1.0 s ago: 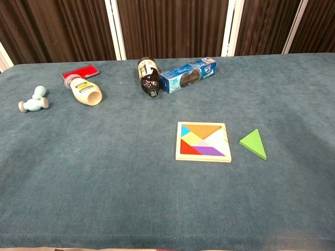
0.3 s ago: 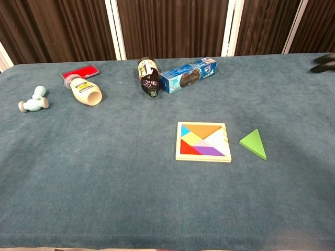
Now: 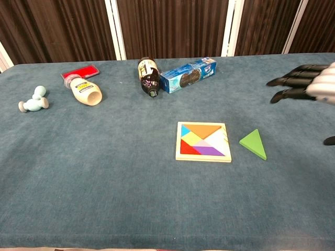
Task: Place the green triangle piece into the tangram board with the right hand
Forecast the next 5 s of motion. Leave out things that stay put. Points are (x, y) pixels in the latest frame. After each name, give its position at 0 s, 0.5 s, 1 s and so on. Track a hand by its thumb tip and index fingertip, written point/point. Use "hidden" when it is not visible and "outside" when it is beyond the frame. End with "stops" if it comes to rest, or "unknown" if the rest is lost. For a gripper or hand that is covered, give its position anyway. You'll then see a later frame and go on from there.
green triangle piece: (254, 143) (254, 143) (254, 143) (255, 144) (255, 142) (246, 135) (227, 127) (217, 129) (214, 135) (215, 138) (212, 139)
silver and black robot hand: (324, 142)/(272, 102) (295, 144)/(256, 117) (268, 147)/(242, 131) (265, 149)/(246, 137) (264, 147)/(247, 135) (254, 139)/(238, 127) (234, 130)/(220, 118) (225, 132)/(210, 119) (221, 137)/(206, 125) (222, 140)/(206, 128) (219, 141)/(203, 129)

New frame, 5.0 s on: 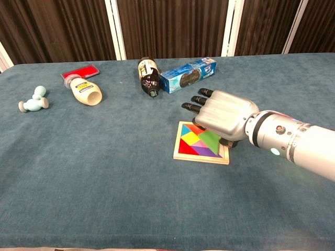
green triangle piece: (212, 139) (208, 138) (208, 138) (209, 138) (216, 136) (216, 136) (216, 136) (218, 138) (223, 141) stops
silver and black robot hand: (219, 141)/(203, 129) (219, 139)/(202, 128) (222, 150)/(202, 138) (224, 154)/(203, 142) (232, 155)/(209, 141) (236, 143)/(204, 122) (239, 144)/(205, 122) (243, 151)/(210, 130) (245, 153)/(210, 131) (266, 162)/(229, 140) (266, 166)/(231, 145)

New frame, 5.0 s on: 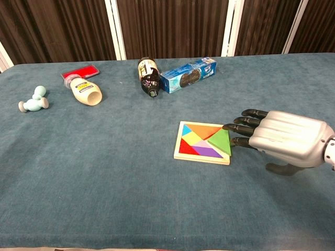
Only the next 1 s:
silver and black robot hand: (266, 166)/(231, 145) (260, 167)/(226, 146) (270, 159)/(229, 126)

